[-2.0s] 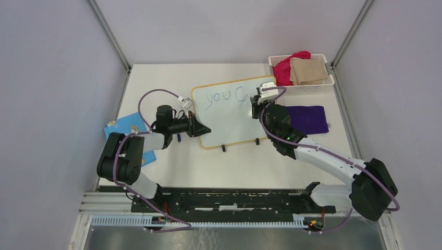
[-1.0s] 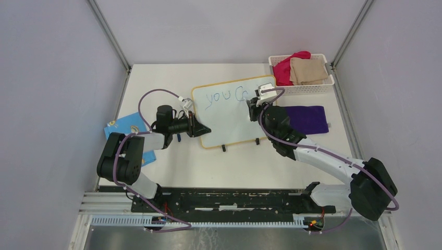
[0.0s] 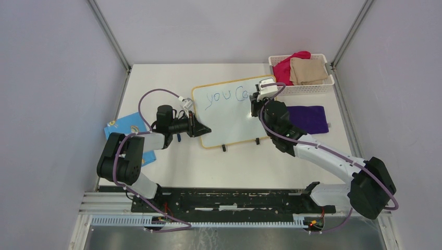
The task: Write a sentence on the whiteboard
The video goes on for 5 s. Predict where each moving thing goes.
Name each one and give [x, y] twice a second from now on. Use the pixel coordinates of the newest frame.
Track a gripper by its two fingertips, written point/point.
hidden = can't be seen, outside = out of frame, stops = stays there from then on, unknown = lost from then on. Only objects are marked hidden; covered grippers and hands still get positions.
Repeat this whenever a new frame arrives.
marker pen: [253, 97] [253, 101] [255, 97] [256, 96] [256, 98] [258, 101] [256, 97] [259, 94] [262, 102] [257, 105] [241, 123]
robot's right gripper: [252, 96]/[254, 95] [253, 99]/[255, 99] [255, 98]/[257, 98] [255, 94]/[256, 93] [255, 95]/[257, 95] [257, 99]/[258, 99] [255, 95]/[257, 95] [258, 92]/[260, 91] [262, 99]/[264, 99] [259, 101]/[260, 100] [234, 122]/[235, 121]

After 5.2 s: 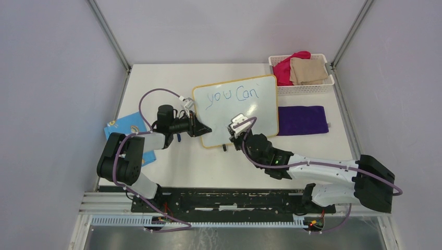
robot's right gripper: [230, 128]/[231, 127] [225, 130]/[226, 129] [224, 128]/[225, 127] [224, 127]/[226, 127] [228, 119]/[230, 118] [228, 118]/[230, 117] [232, 127]/[233, 126] [232, 132]/[234, 131] [228, 126]/[229, 125] [229, 134]/[230, 133] [235, 129]/[237, 128]

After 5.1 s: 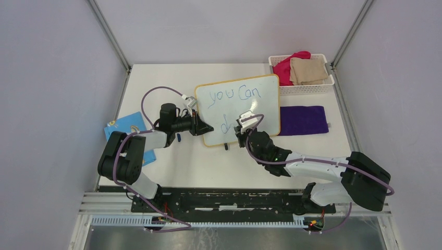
marker pen: [238, 129] [236, 129] [238, 132] [240, 130] [244, 126] [249, 123] [253, 120] [250, 120] [249, 120] [251, 124] [253, 129]
robot's right gripper: [236, 127]/[237, 126] [236, 127]/[237, 126] [236, 130]/[237, 130] [240, 128]/[241, 127] [238, 124]/[239, 124] [239, 129]/[240, 128] [252, 118]/[253, 117] [249, 118]/[250, 117] [248, 118]/[249, 117] [249, 122]/[250, 122] [250, 128]/[252, 127]

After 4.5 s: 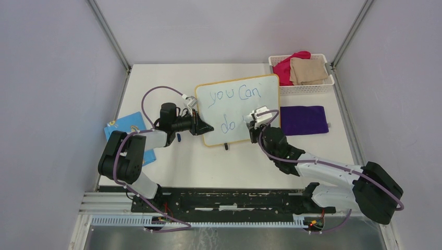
marker pen: [251, 124] [253, 129] [253, 123] [254, 117] [254, 118] [256, 127] [257, 129] [256, 123] [258, 122] [259, 124] [261, 128]
robot's right gripper: [249, 123]/[250, 122] [250, 128]/[252, 127] [255, 126]/[257, 125] [253, 114]/[254, 113] [253, 115]/[254, 114] [255, 125]/[256, 125] [255, 128]/[256, 127] [254, 122]/[256, 121] [256, 119]/[258, 119] [257, 122]/[259, 122] [259, 126]/[260, 126]

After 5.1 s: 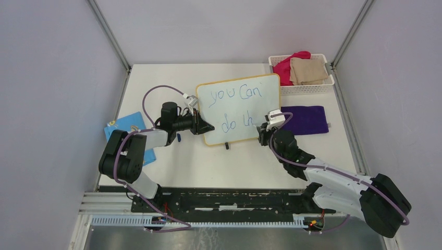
marker pen: [261, 128] [263, 125] [261, 120] [261, 118] [261, 118] [262, 119] [262, 120] [261, 120] [261, 122] stops
robot's right gripper: [259, 127]/[260, 126] [262, 123]/[264, 123] [260, 117]/[261, 117] [259, 116]/[261, 116] [259, 116]/[261, 116] [261, 116]/[262, 115] [259, 118]/[261, 118] [260, 120]/[261, 119] [260, 120]/[261, 120] [260, 124]/[262, 124] [262, 127]/[263, 127]

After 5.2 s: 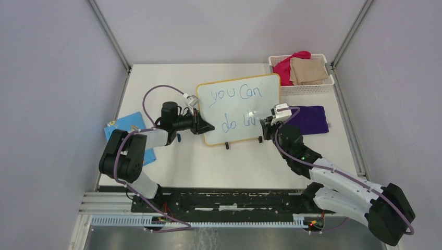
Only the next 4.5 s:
marker pen: [264, 122] [266, 120] [266, 119] [265, 121] [265, 123] [267, 124] [267, 126] [264, 128] [259, 128] [252, 126]
robot's right gripper: [262, 120]/[264, 119] [264, 117]/[266, 117] [265, 118]/[267, 118] [264, 118]/[266, 118] [264, 122]/[265, 121] [266, 123]/[268, 123] [266, 125]/[267, 125] [262, 127]/[263, 127] [254, 126]/[256, 126] [249, 124]/[251, 124]

